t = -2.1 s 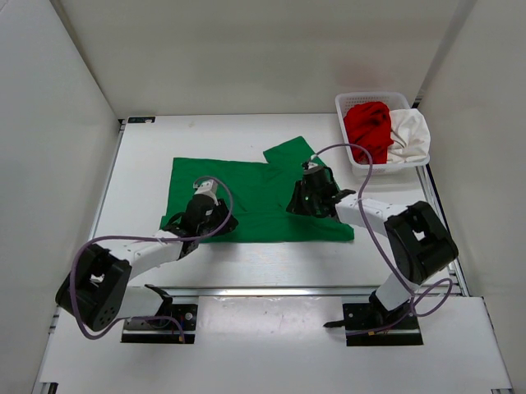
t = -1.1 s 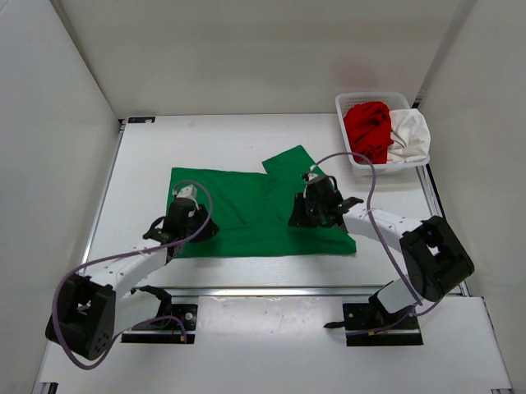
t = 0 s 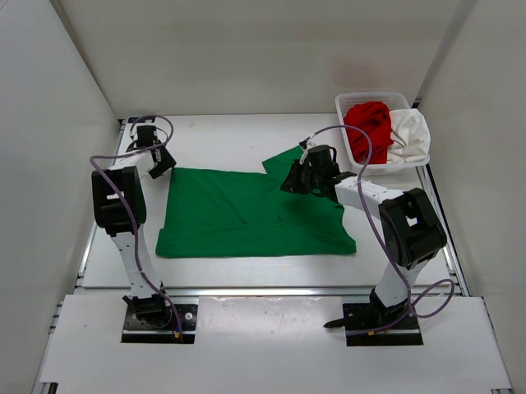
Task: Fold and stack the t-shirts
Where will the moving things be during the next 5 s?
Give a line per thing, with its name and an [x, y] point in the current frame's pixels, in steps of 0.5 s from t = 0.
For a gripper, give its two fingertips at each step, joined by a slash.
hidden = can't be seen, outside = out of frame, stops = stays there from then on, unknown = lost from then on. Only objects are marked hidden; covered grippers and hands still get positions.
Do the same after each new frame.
green t-shirt: [258, 213] [258, 213] [258, 213] [258, 213] [258, 213] [258, 213] [257, 216] [256, 220] [256, 224] stops
robot's left gripper: [162, 173]/[172, 167] [171, 170]/[175, 168] [173, 169]/[173, 169] [173, 170]/[173, 170] [174, 170]/[174, 170] [173, 171]/[173, 171] [169, 169]/[169, 169] [165, 180]/[165, 180] [159, 194]/[159, 194] [152, 190]/[156, 187] [212, 205]/[216, 203]
robot's right gripper: [280, 188]/[282, 189] [278, 187]/[280, 187] [296, 166]/[302, 167] [295, 142]/[304, 142] [300, 149]/[302, 149] [302, 142]/[304, 142] [306, 166]/[307, 165] [328, 188]/[330, 188] [336, 225]/[338, 225] [334, 229]/[341, 229] [290, 216]/[299, 216]

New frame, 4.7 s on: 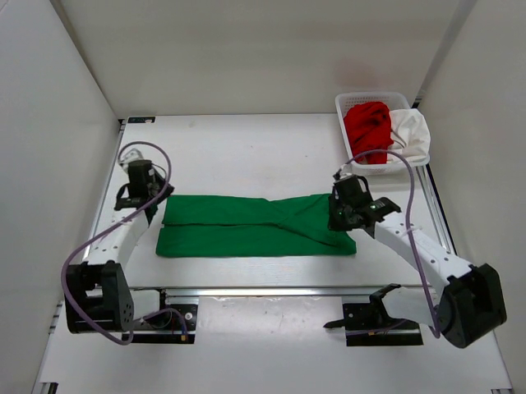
green t-shirt: [256, 227] [256, 227] [256, 227] [256, 227] [256, 226] [256, 225] [256, 224] [256, 224] [243, 203] [238, 189] [242, 185]
robot's left gripper: [165, 188]/[169, 185] [215, 207]/[218, 206] [215, 209]/[218, 207] [214, 206]/[217, 205] [232, 203]/[235, 202] [224, 200]/[226, 198] [212, 205]/[214, 203] [226, 193]/[230, 191] [237, 219]/[242, 217] [220, 222]/[225, 219] [203, 220]/[208, 217]
robot's right gripper: [328, 225]/[332, 225] [289, 215]/[297, 215] [290, 222]/[292, 222] [287, 235]/[292, 234] [325, 202]/[330, 204] [337, 200]/[340, 201] [341, 197]/[342, 198] [322, 188]/[323, 189] [295, 191]/[296, 191] [258, 129]/[267, 131] [258, 221]/[267, 219]

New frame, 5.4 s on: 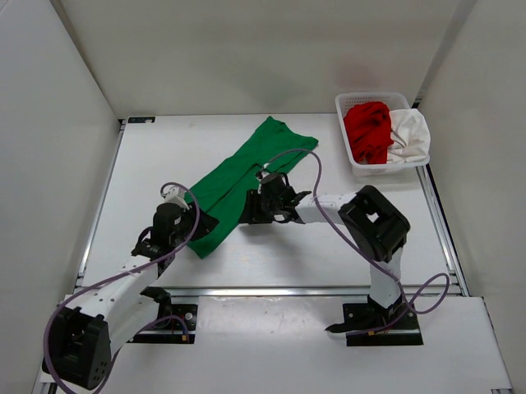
green t-shirt: [242, 185] [253, 187] [283, 193] [284, 194] [282, 201] [280, 200] [281, 181] [282, 177] [283, 175] [281, 177] [280, 179]
robot's left gripper: [211, 223]/[216, 220] [218, 226]/[223, 224] [228, 243]/[241, 242] [248, 256]/[260, 257] [248, 268]/[248, 268] [248, 238]/[248, 238] [252, 183]/[252, 183] [252, 174]/[253, 173] [251, 184]/[257, 181] [255, 210]/[260, 208] [251, 203]/[257, 201]
robot's right gripper: [240, 221]/[249, 222] [264, 218]/[266, 218] [312, 236]/[322, 241] [320, 257]/[325, 260] [312, 274]/[314, 275] [316, 240]/[317, 241] [313, 180]/[315, 180] [315, 171]/[317, 171] [306, 169]/[308, 170] [290, 176]/[291, 176] [296, 160]/[297, 160]

